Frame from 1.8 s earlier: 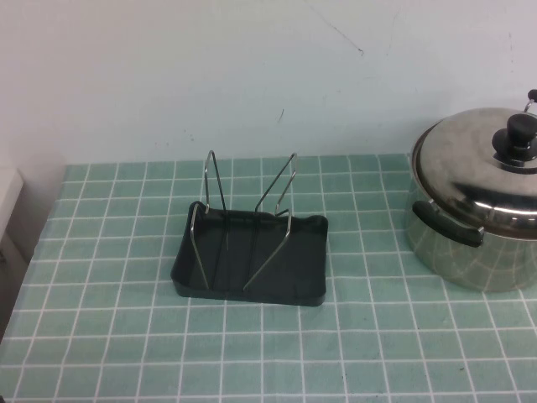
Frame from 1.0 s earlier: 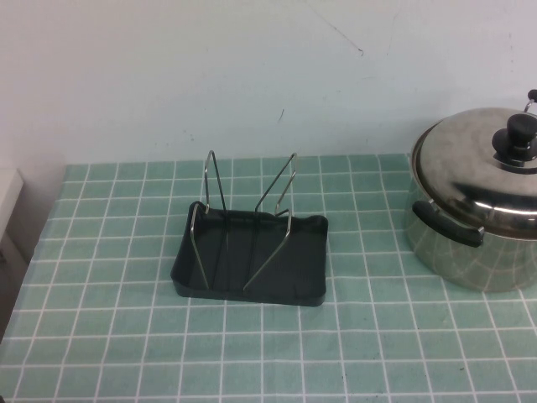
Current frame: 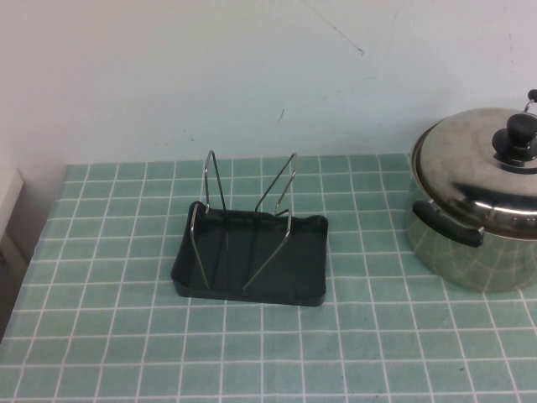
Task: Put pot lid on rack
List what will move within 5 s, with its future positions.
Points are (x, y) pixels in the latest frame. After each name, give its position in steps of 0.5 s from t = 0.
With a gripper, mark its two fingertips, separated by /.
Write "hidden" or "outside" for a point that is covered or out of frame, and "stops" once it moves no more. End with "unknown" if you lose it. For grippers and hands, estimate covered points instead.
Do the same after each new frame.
steel pot lid with black knob: (504, 172) (504, 172) (504, 172) (504, 172) (504, 172) (504, 153) (502, 106) (472, 83) (333, 151) (193, 220) (156, 184)
robot's left gripper: outside outside outside (33, 144)/(33, 144) (50, 159)/(50, 159) (72, 177)/(72, 177) (74, 179)/(74, 179) (103, 207)/(88, 169) (135, 239)/(123, 193) (146, 226)/(141, 215) (145, 224)/(142, 217)
robot's right gripper: outside outside outside outside (512, 109)/outside (483, 145)/(528, 126) (496, 117)/(525, 105) (463, 32)/(498, 1) (226, 173)/(250, 134) (178, 170)/(202, 131) (167, 165)/(210, 92)

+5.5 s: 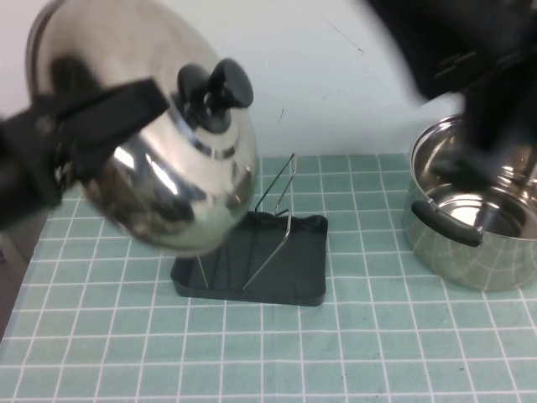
steel pot lid with black knob: (143, 123) (217, 124) (249, 165) (253, 176) (256, 186) stops
black lid rack with wire supports: (250, 247) (250, 247) (256, 247) (262, 244) (266, 242) stops
robot's left gripper: (159, 90)/(162, 84) (245, 113)/(252, 110) (271, 157)/(278, 156) (275, 178)/(282, 178) (282, 185)/(289, 186) (262, 170)/(295, 179) (220, 63)/(254, 79) outside (153, 150)/(153, 150) (186, 246)/(187, 247) (171, 239)/(171, 239)

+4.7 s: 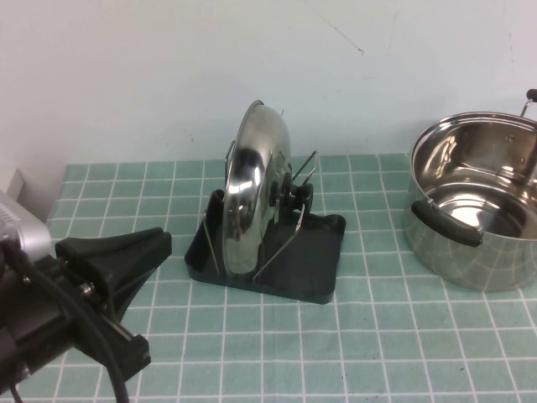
robot's left gripper: (170, 238)/(170, 238) (171, 239)/(171, 239) (17, 305)/(17, 305) outside outside outside stops

